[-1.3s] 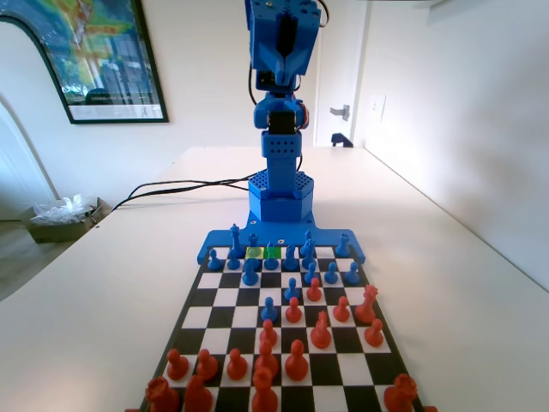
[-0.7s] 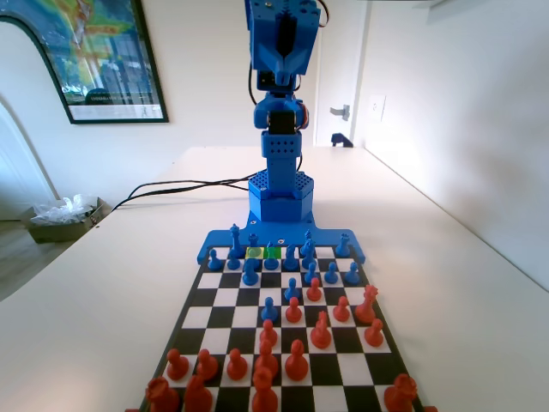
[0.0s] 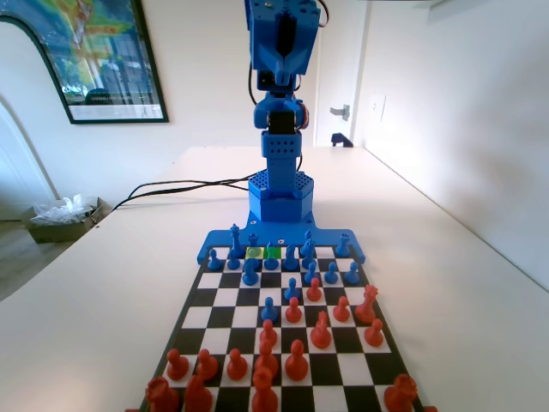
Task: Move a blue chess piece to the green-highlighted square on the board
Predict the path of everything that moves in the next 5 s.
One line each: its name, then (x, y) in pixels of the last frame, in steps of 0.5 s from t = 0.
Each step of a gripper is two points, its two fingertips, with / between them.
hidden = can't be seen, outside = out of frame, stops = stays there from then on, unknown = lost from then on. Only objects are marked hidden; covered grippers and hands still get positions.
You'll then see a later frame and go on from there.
gripper: (275, 103)/(275, 103) (277, 95)/(277, 95) (279, 89)/(279, 89) (284, 124)/(284, 124) (269, 155)/(269, 155) (252, 203)/(252, 203) (258, 249)/(258, 249) (269, 229)/(269, 229) (269, 234)/(269, 234) (268, 235)/(269, 234) (271, 229)/(274, 223)

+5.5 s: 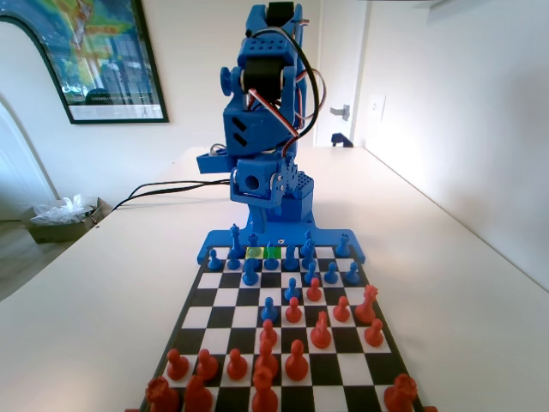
blue rook: (253, 246) (253, 246) (253, 246) (253, 246) (253, 246) (253, 246) (254, 245) (259, 244) (267, 242) (271, 242) (271, 244)
gripper: (266, 243)/(273, 233) (260, 248)/(268, 239) (256, 249)/(264, 241) (253, 250)/(262, 241) (253, 255)/(261, 247) (255, 258)/(262, 251) (256, 259)/(259, 256) (260, 251)/(262, 249) (273, 247)/(274, 244) (275, 253)/(276, 250) (271, 261)/(273, 258)

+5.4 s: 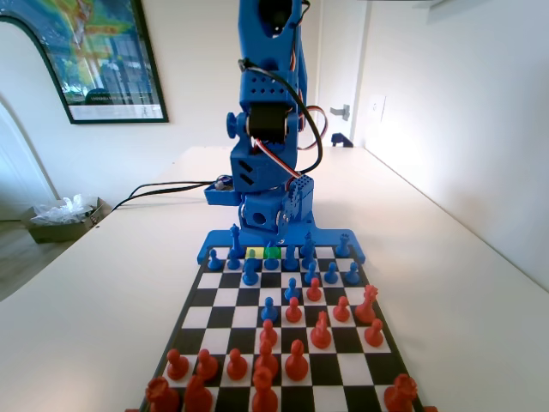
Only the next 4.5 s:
gripper: (271, 260)/(273, 258) (271, 263)/(274, 257) (274, 254)/(278, 244) (276, 246)/(280, 238) (280, 229)/(282, 224) (293, 191)/(293, 191) (305, 144)/(305, 144) (281, 104)/(281, 104) (278, 110)/(278, 110) (278, 110)/(278, 110)

